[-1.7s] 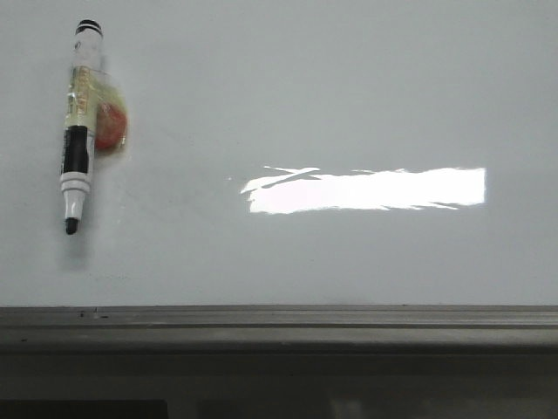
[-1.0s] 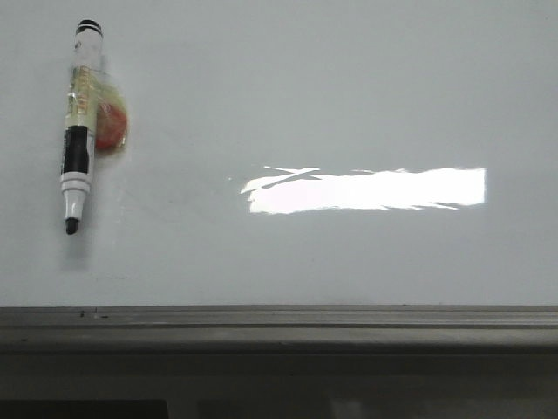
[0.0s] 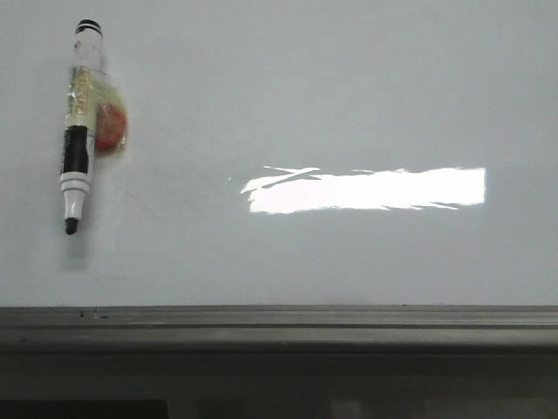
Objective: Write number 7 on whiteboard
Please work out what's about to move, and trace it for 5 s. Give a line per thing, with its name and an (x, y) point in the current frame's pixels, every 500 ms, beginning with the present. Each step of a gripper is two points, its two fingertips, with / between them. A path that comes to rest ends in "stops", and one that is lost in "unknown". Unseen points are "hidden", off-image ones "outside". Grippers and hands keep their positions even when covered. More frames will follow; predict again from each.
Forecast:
black and white marker with taped red magnet: (86, 125) (86, 125) (86, 125) (86, 125) (86, 125) (86, 125) (86, 125) (96, 124) (117, 128) (134, 141) (146, 115)
left gripper: outside outside outside outside outside outside (58, 95)/(37, 101) (124, 137)/(96, 138) (129, 159)/(104, 152) (137, 187)/(111, 169) (150, 171)/(122, 143)

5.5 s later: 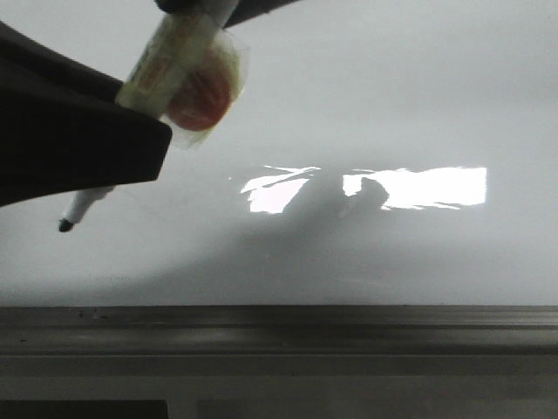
black and white marker with taped red magnet: (159, 90) (170, 100) (210, 42) (220, 0) (290, 0) (254, 58) (186, 57) (147, 53) (118, 80) (91, 114) (96, 116)
left gripper: (163, 155)/(133, 116) (156, 132)/(124, 84) (63, 46)/(48, 24) (4, 1)/(0, 0) (4, 1)/(0, 0) (67, 60)/(35, 29) (131, 120)/(96, 86) (153, 143)/(122, 116) (131, 152)/(104, 136) (111, 165)/(87, 162) (96, 125)/(65, 139)
right gripper: (171, 2)/(220, 16) (168, 15)/(220, 28) outside outside outside (244, 7)/(281, 17) outside outside (214, 0)/(239, 9) (231, 0)/(246, 17) (234, 0)/(249, 21)

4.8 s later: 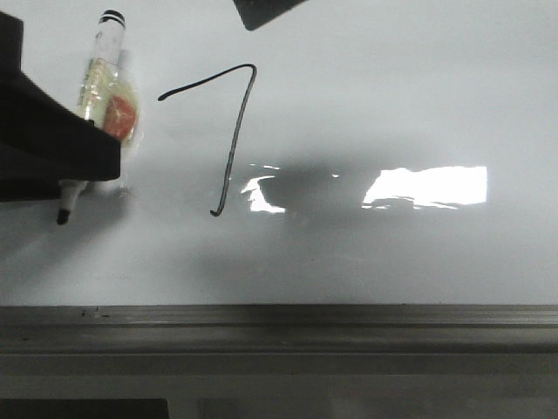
left gripper: (119, 160)/(92, 161) (63, 72)/(26, 106) outside outside outside outside outside outside outside outside outside

